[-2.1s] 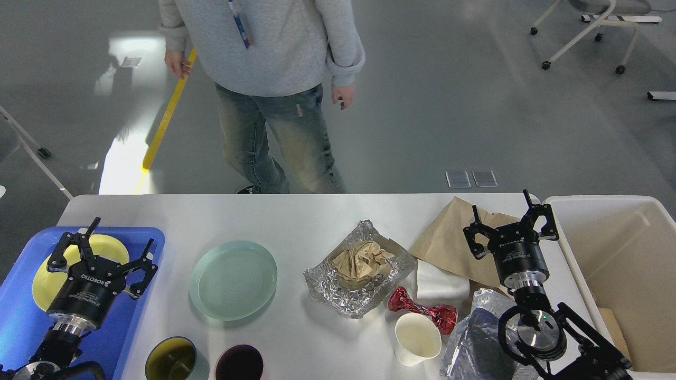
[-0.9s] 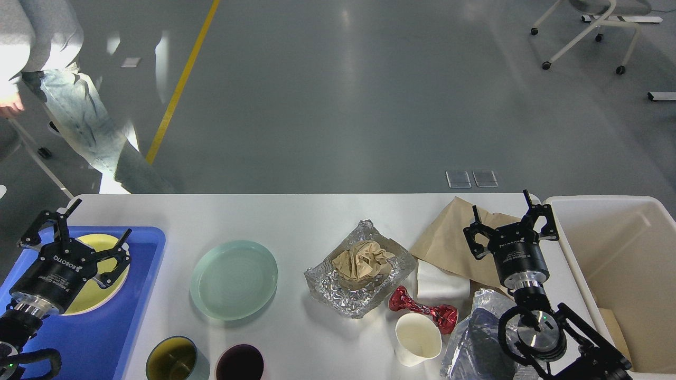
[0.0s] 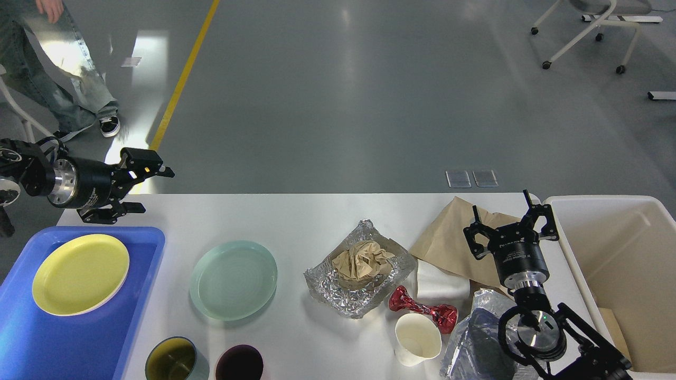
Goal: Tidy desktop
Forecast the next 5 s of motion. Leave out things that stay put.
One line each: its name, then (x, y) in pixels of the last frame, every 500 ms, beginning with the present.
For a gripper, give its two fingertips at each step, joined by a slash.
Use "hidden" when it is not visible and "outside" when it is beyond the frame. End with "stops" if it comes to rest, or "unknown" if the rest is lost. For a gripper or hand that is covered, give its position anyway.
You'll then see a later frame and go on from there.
robot's left gripper: (170, 176)/(140, 206) (211, 176)/(160, 180) (253, 186)/(187, 192) (228, 193)/(159, 201) (211, 202)/(142, 215) (200, 216)/(133, 234) (182, 253)/(121, 265) (187, 305)/(134, 311) (165, 354)/(120, 347) (174, 366)/(143, 361) (157, 369)/(154, 369)

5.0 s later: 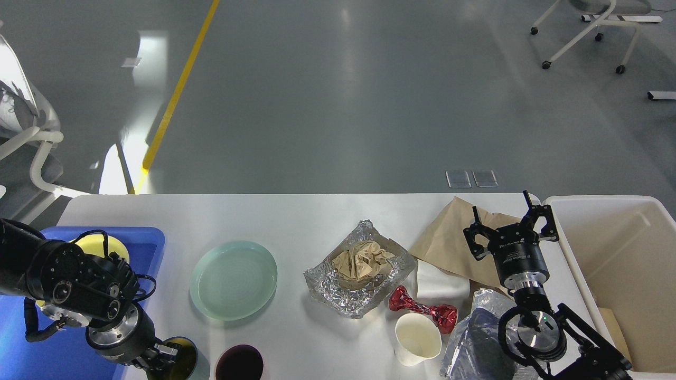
dark teal mug: (177, 363) (170, 363) (151, 320) (113, 262) (60, 264) (8, 266) (0, 288) (0, 319) (0, 350) stops
robot's left gripper: (157, 369)/(154, 369) (147, 369)/(147, 369) (120, 326)/(120, 326) (96, 242)/(96, 242) (63, 242)/(63, 242) outside outside outside outside outside outside

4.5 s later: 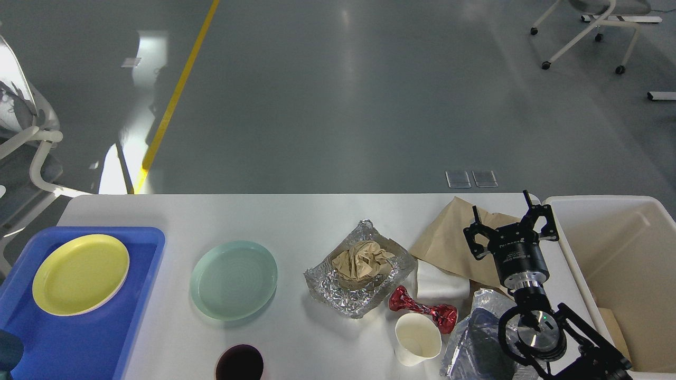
robot's left gripper: outside outside outside outside (26, 215)/outside (139, 164)/(79, 183) (204, 180)/(137, 197) (236, 207)/(166, 218) (246, 284)/(183, 278) (230, 341)/(186, 327) (229, 368)/(191, 354)

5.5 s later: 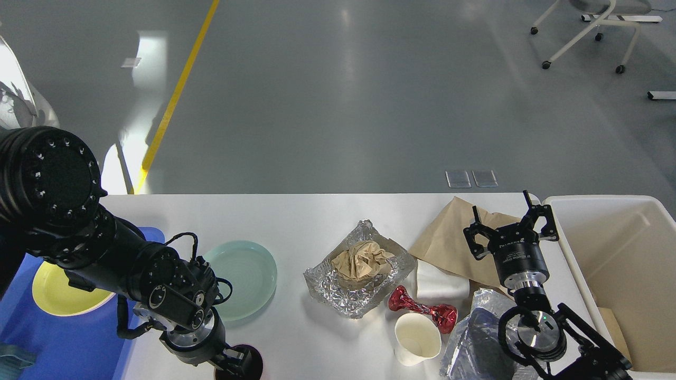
pink mug: (242, 368) (239, 368) (231, 373) (217, 335) (199, 284) (179, 241) (92, 246) (43, 299) (57, 344) (60, 345) (63, 341)
robot's left gripper: (230, 372)/(202, 362) (219, 373)/(212, 371) (211, 375)/(211, 375) (195, 321)/(195, 321) (163, 249)/(163, 249) (153, 235)/(150, 235) (45, 253)/(42, 253) (17, 310)/(14, 311) (31, 355)/(28, 356) (36, 354)/(33, 355) (66, 331)/(11, 348)

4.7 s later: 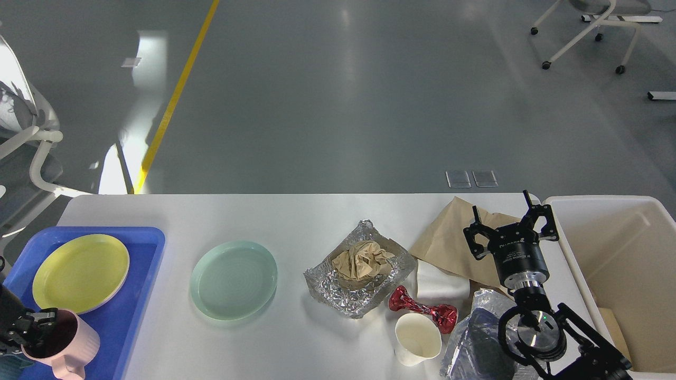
robot's left gripper: (57, 341)/(11, 355) (67, 333)/(12, 351) (51, 309)/outside (63, 191)/outside (106, 141)/(27, 149) (130, 131)/(49, 138) (174, 167)/(107, 175) (188, 231)/(138, 244) (194, 256)/(151, 277) (202, 263)/(164, 284) (208, 272)/(172, 294)

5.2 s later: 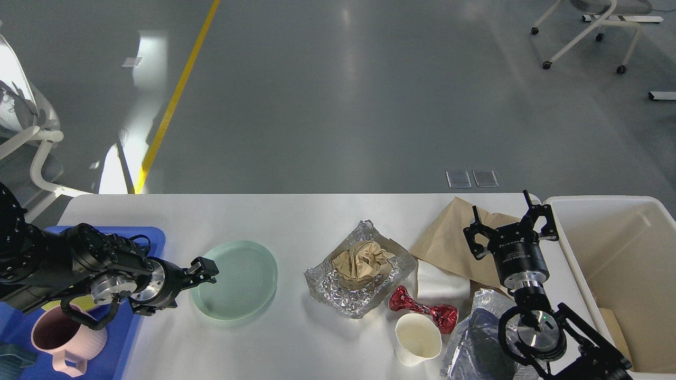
pale green plate: (233, 281) (233, 281) (233, 281) (236, 279) (235, 278) (233, 274) (230, 269) (208, 229) (185, 180) (169, 172) (82, 171)
robot's left gripper: (212, 280)/(179, 300) (215, 293)/(191, 308) (209, 297)/(195, 306) (204, 298)/(194, 305) (199, 302)/(195, 305) (194, 307)/(194, 307) (189, 297)/(189, 297) (160, 252)/(160, 252) (121, 196)/(121, 196) (104, 189)/(104, 189) (7, 201)/(7, 201)

